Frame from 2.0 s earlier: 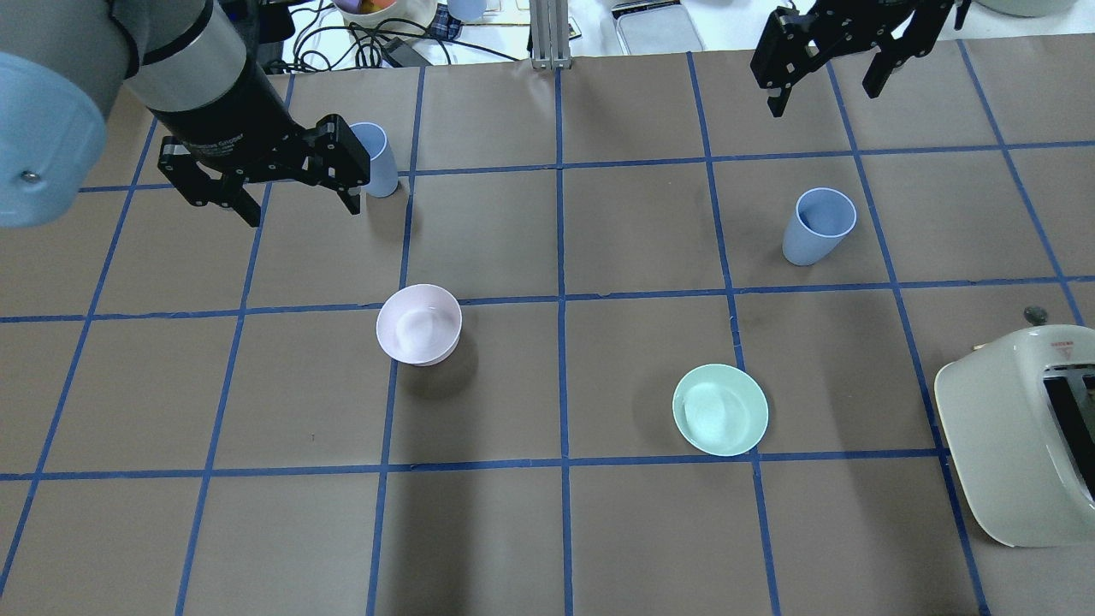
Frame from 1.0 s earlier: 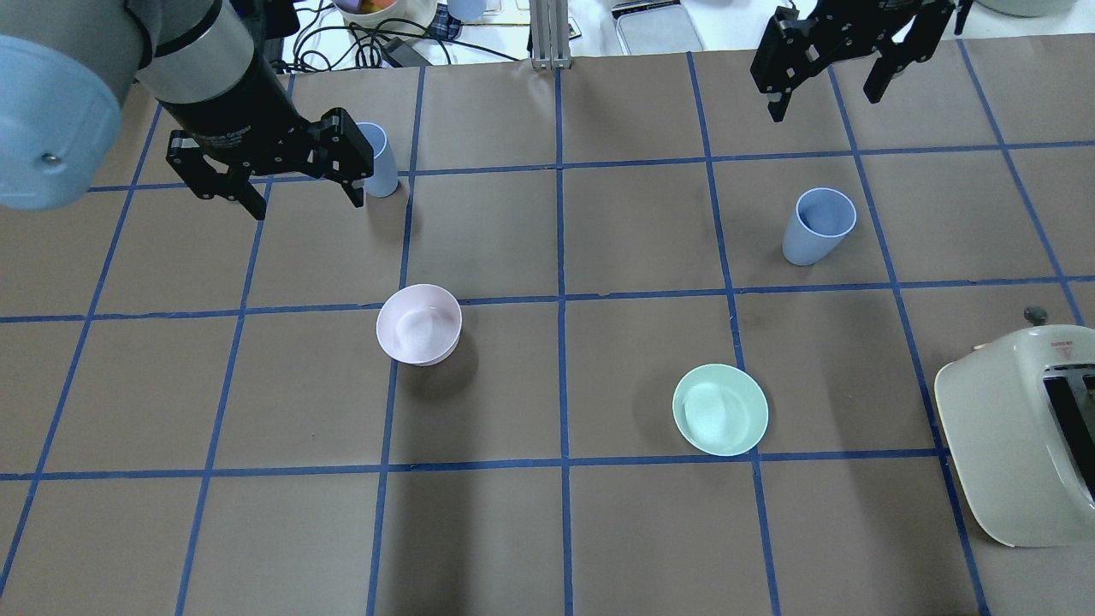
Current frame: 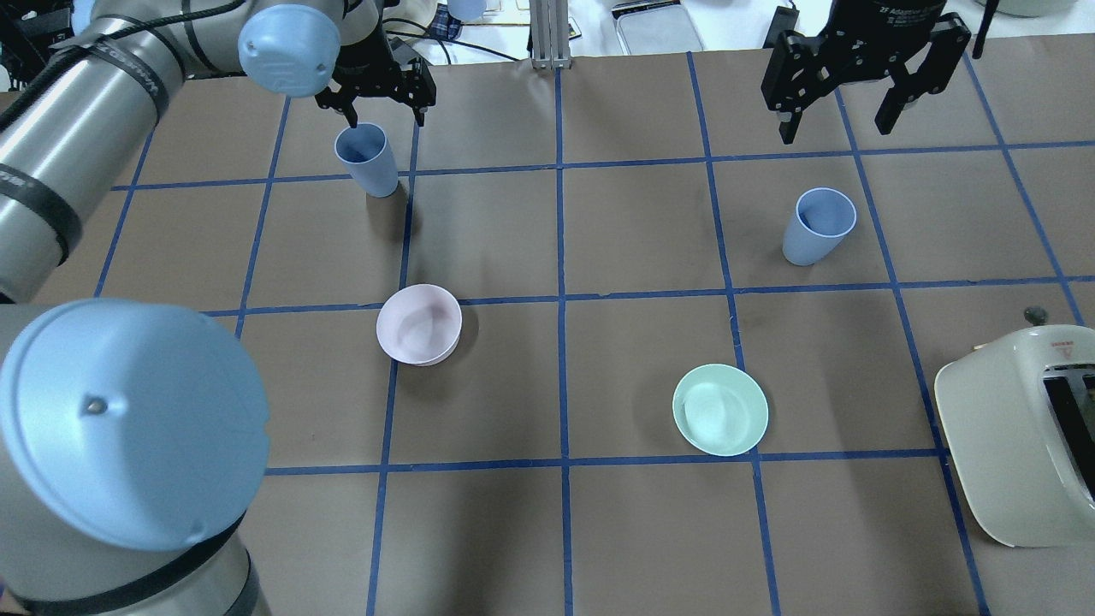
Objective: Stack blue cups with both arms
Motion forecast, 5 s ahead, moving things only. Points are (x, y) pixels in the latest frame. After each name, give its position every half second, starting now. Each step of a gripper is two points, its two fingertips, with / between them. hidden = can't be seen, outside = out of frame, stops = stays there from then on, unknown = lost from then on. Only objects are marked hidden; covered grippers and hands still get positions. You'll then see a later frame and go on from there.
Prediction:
blue cup: (368, 159) (368, 159) (375, 156) (438, 181) (502, 206) (523, 240) (539, 269) (545, 279) stops
robot's left gripper: (355, 123)/(417, 121) (374, 150)/(407, 150) (394, 146)/(397, 146) (458, 126)/(461, 126) (526, 187)/(529, 186) (550, 224)/(552, 223) (564, 250)/(567, 250) (563, 260)/(572, 258) (528, 237)/(583, 217) (448, 161)/(526, 141) (299, 179)/(388, 173)

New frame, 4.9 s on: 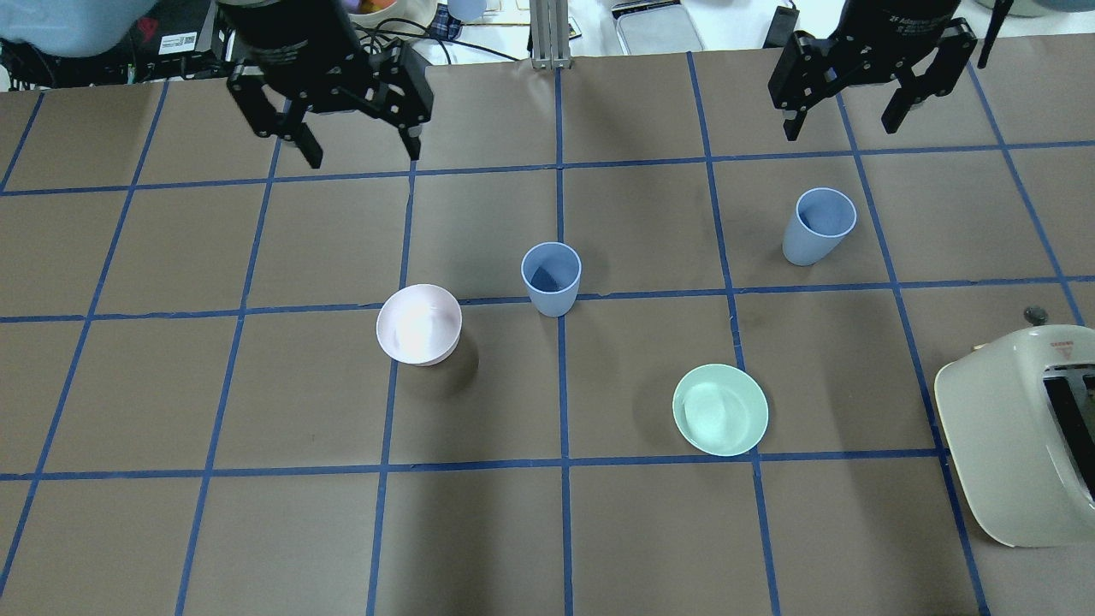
blue cup: (818, 226) (818, 226) (818, 226) (818, 226) (814, 223) (800, 212) (786, 201) (641, 196) (566, 227) (553, 238) (550, 246)
robot's left gripper: (325, 163)/(414, 154) (270, 206)/(357, 201) (267, 208)/(354, 204) (265, 209)/(353, 205) stops
robot's right gripper: (793, 134)/(884, 127) (824, 138)/(906, 134) (826, 169)/(897, 168) (818, 208)/(884, 209) (832, 221)/(878, 222) (849, 228)/(852, 228) (818, 198)/(821, 198) (675, 195)/(678, 195) (596, 226)/(599, 226) (584, 237)/(588, 238) (582, 243)/(586, 243)

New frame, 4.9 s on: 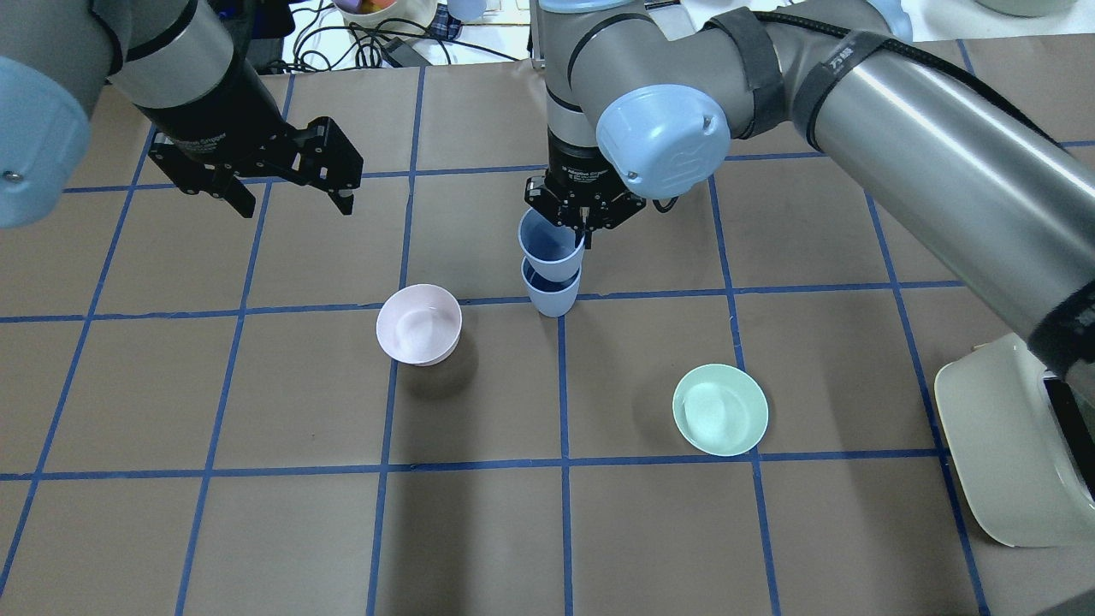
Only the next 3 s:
robot's right gripper: (583, 242)/(587, 243) (577, 251)/(581, 251) (582, 231)/(597, 232) (644, 153)/(716, 161) (774, 144)/(867, 145) (791, 156)/(887, 156) (791, 155)/(887, 156)

